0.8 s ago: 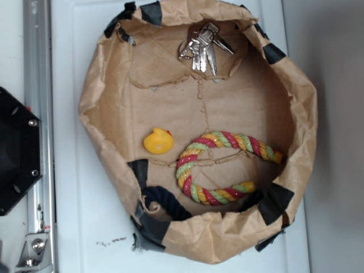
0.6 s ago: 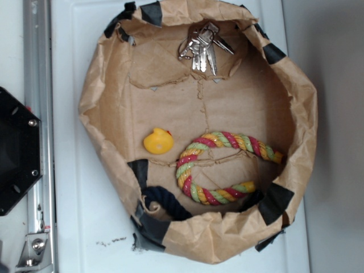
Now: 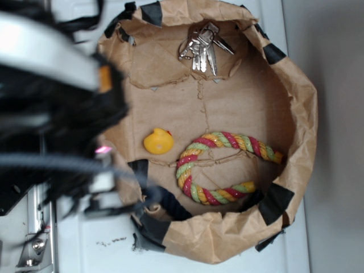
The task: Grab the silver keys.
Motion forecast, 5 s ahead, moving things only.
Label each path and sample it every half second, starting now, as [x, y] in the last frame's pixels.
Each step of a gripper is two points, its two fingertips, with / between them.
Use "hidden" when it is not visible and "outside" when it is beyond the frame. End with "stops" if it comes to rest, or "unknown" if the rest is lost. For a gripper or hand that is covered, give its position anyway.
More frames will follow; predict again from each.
black robot gripper: [65, 213]/[71, 74] [102, 183]/[108, 63] [135, 161]/[142, 53] [176, 159]/[172, 50] [200, 160]/[186, 51] [197, 147]/[181, 43] [198, 128]/[178, 28] [200, 114]/[178, 17] [211, 110]/[187, 15] [205, 111]/[188, 20] [195, 112]/[184, 20]

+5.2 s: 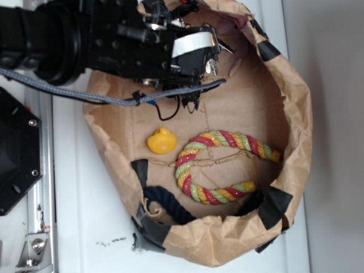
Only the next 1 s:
black robot gripper: [192, 111]/[183, 20] [194, 113]/[187, 20] [187, 142]/[191, 37]

